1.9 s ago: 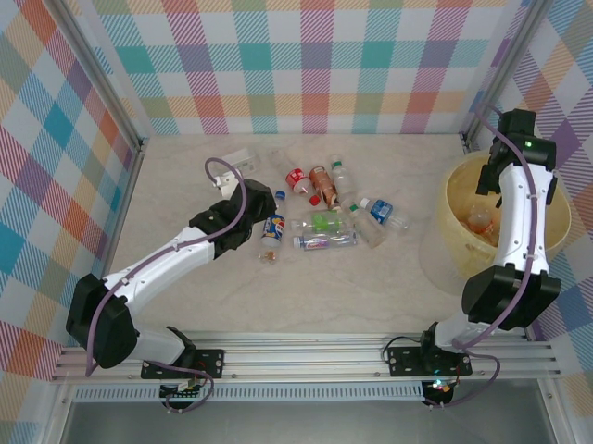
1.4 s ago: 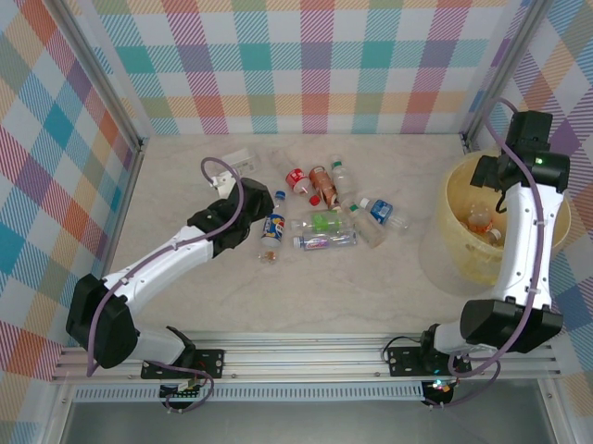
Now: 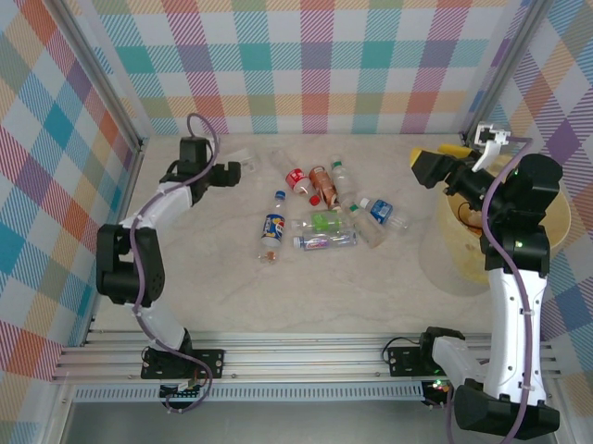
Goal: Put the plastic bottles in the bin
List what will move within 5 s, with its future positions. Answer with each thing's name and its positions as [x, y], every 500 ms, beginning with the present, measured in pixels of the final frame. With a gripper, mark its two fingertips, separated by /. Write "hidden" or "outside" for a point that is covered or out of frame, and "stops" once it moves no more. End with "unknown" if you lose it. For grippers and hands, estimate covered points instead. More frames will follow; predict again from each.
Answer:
clear square bottle with white label: [235, 164] [235, 164] [239, 166] [258, 169] [281, 173] [304, 177] [323, 182] [330, 183] [336, 179] [377, 163] [437, 150]
robot's left gripper: [200, 160]/[232, 165] [210, 151]/[231, 170] [225, 159]/[234, 170] [219, 159]/[232, 167] [254, 149]/[269, 156] [289, 182]/[301, 188] [310, 190]/[316, 194] [323, 190]/[328, 193] [315, 186]/[329, 190] [277, 176]/[305, 178] [261, 179]/[293, 179]
robot's right gripper: [416, 147]/[444, 144] [410, 143]/[437, 141] [404, 137]/[433, 134] [391, 145]/[420, 141] [372, 160]/[396, 158] [358, 168]/[376, 168] [340, 179]/[352, 169] [332, 165]/[337, 161] [337, 163]/[345, 161] [375, 149]/[392, 148] [443, 135]/[464, 137]

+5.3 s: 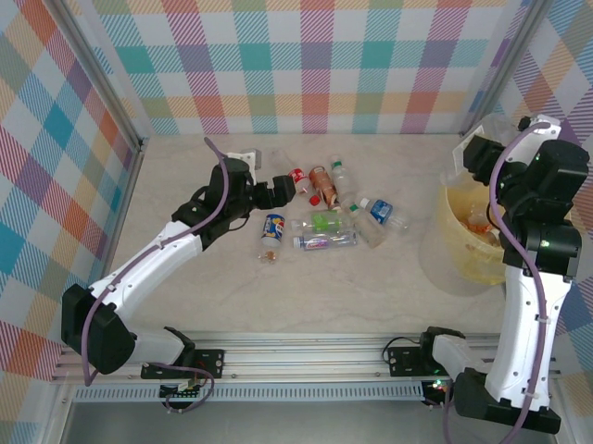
clear square bottle with white label: [477, 150] [509, 176] [513, 200] [506, 227] [504, 236] stops
blue-label water bottle with white cap: [385, 214] [385, 214] [385, 214] [385, 214] [386, 214] [386, 214] [386, 214] [383, 215] [377, 215] [378, 204] [383, 181]
Pepsi bottle with blue cap: [273, 228] [273, 228] [273, 228] [273, 228] [273, 228] [273, 228] [273, 228] [273, 228] [264, 228] [256, 227] [252, 227]
tea bottle with white and green label: [366, 225] [366, 225] [366, 225] [366, 225] [366, 225] [366, 225] [366, 225] [359, 224] [351, 223] stops
clear bottle with purple lettering: [325, 241] [325, 241] [325, 241] [325, 241] [325, 241] [325, 241] [325, 241] [320, 244] [315, 247] stops
Coca-Cola bottle with red cap: [295, 177] [295, 177] [295, 177] [295, 177] [295, 177] [295, 177] [295, 177] [295, 177] [290, 178] [285, 181] [283, 182]
robot's left gripper: [257, 179]/[289, 179] [258, 183]/[290, 183] [259, 184]/[292, 183] [256, 185]/[289, 183] [251, 197]/[283, 190] [235, 207]/[267, 197] [231, 211]/[262, 198] [230, 213]/[261, 201] [231, 214]/[262, 202] [227, 221]/[258, 209] [234, 223]/[263, 213]
robot's right gripper: [483, 138]/[507, 144] [515, 167]/[541, 175] [511, 195]/[543, 203] [490, 187]/[537, 201] [400, 166]/[439, 167] [363, 190]/[395, 178] [376, 209]/[398, 195] [382, 217]/[403, 205] [369, 222]/[388, 212] [370, 219]/[387, 212] [375, 184]/[394, 179]

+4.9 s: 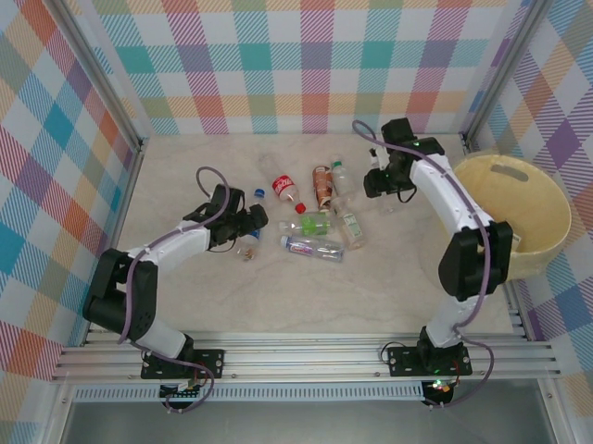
blue-label water bottle with white cap: [381, 188] [394, 154] [456, 151] [498, 183] hidden hidden hidden hidden hidden hidden hidden
Pepsi bottle with blue cap: [252, 227] [254, 227] [257, 227] [261, 227] [262, 227] [262, 227] [260, 227] [258, 224] [258, 213] [270, 183] [304, 181]
robot's left gripper: [232, 224]/[260, 214] [242, 225]/[269, 215] [243, 228]/[271, 218] [244, 228]/[272, 218] [242, 231]/[270, 222] [240, 233]/[270, 229] [242, 239]/[271, 240] [244, 239]/[265, 241] [247, 232]/[266, 232] [267, 205]/[283, 204] [309, 203]/[320, 204]
robot's right gripper: [375, 189]/[394, 184] [385, 156]/[408, 151] [453, 154]/[481, 155] [493, 189]/[522, 195] [478, 190]/[521, 200] [468, 175]/[511, 188] [444, 163]/[481, 173] [387, 162]/[415, 160] [356, 163]/[382, 158] [351, 159]/[378, 160] [343, 150]/[364, 155]

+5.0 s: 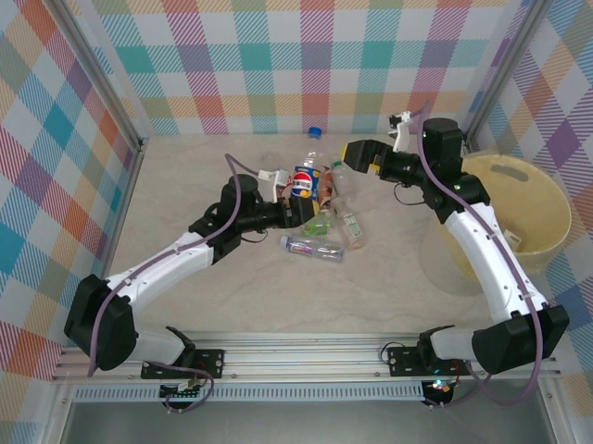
Pepsi bottle with blue cap: [306, 181] [336, 183] [346, 183] [380, 173] [433, 173] [493, 179] hidden hidden [480, 223] [480, 223] hidden
robot's left gripper: [308, 203]/[319, 204] [337, 207]/[346, 210] [341, 206]/[353, 211] [320, 196]/[342, 204] [296, 197]/[325, 200] [288, 207]/[319, 207] [286, 209]/[317, 209] [289, 206]/[320, 205] [287, 208]/[318, 206] [276, 211]/[309, 207] [269, 216]/[302, 210]
robot's right gripper: [343, 150]/[364, 155] [327, 153]/[344, 159] [334, 155]/[345, 158] [370, 148]/[387, 150] [448, 120]/[471, 123] [509, 128]/[538, 135] [544, 154]/[575, 159] [539, 180]/[577, 183] [528, 171]/[573, 179] [460, 139]/[500, 149] [352, 159]/[382, 152]

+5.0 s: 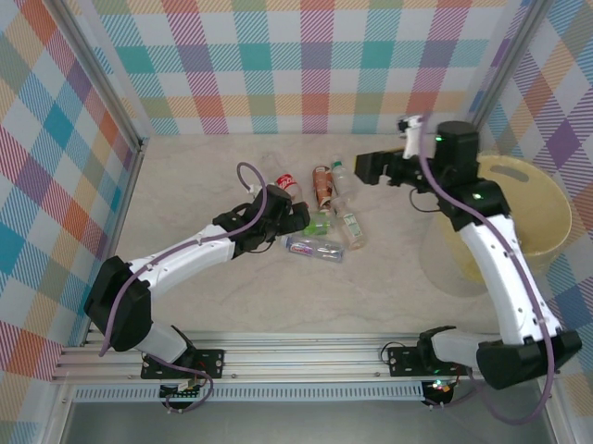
tea bottle with white and green label: [349, 224] [349, 224] [347, 224] [347, 223] [348, 205] [357, 188] [392, 176] [453, 169] [503, 167] [509, 187] [514, 207]
robot's left gripper: [270, 216]/[302, 210] [263, 222]/[295, 215] [262, 225]/[294, 217] [262, 227]/[294, 218] [263, 231]/[295, 223] [264, 232]/[296, 224] [265, 233]/[297, 225] [267, 232]/[298, 224] [268, 233]/[299, 225] [276, 225]/[308, 217] [276, 227]/[307, 219]
robot's right gripper: [356, 158]/[386, 151] [340, 198]/[365, 194] [342, 227]/[363, 223] [343, 233]/[364, 229] [347, 226]/[364, 222] [352, 203]/[370, 199] [368, 177]/[388, 174] [427, 158]/[449, 159] [488, 171]/[511, 179] [508, 206]/[544, 216] [504, 201]/[553, 215]

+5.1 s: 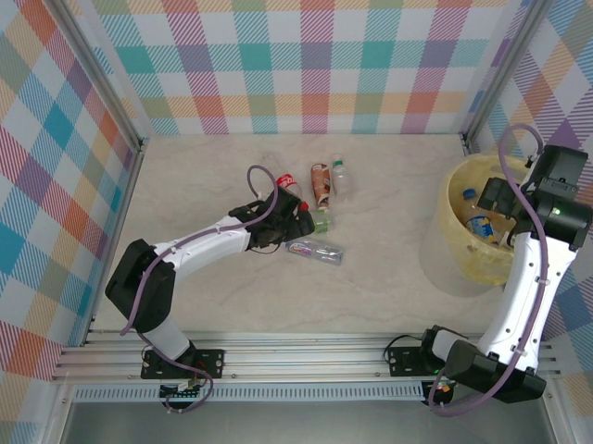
clear bottle with purple lettering: [313, 250] [313, 250] [313, 250] [313, 250] [310, 251] [302, 254] [303, 249] [315, 231] [327, 213] [369, 180] [428, 161]
robot's left gripper: [275, 228]/[306, 221] [272, 229]/[304, 221] [271, 236]/[301, 228] [257, 245]/[286, 232] [236, 243]/[264, 226] [232, 248]/[260, 230] [230, 251]/[258, 232] [214, 246]/[241, 225] [221, 249]/[247, 229] [241, 249]/[268, 231] [250, 245]/[278, 229]
robot's right gripper: [501, 196]/[549, 210] [435, 167]/[470, 174] [402, 171]/[429, 170] [345, 207]/[369, 196] [312, 252]/[330, 231] [304, 260]/[314, 242] [298, 259]/[306, 245] [307, 253]/[315, 240] [325, 221]/[336, 211] [360, 182]/[373, 177] [415, 161]/[430, 159]

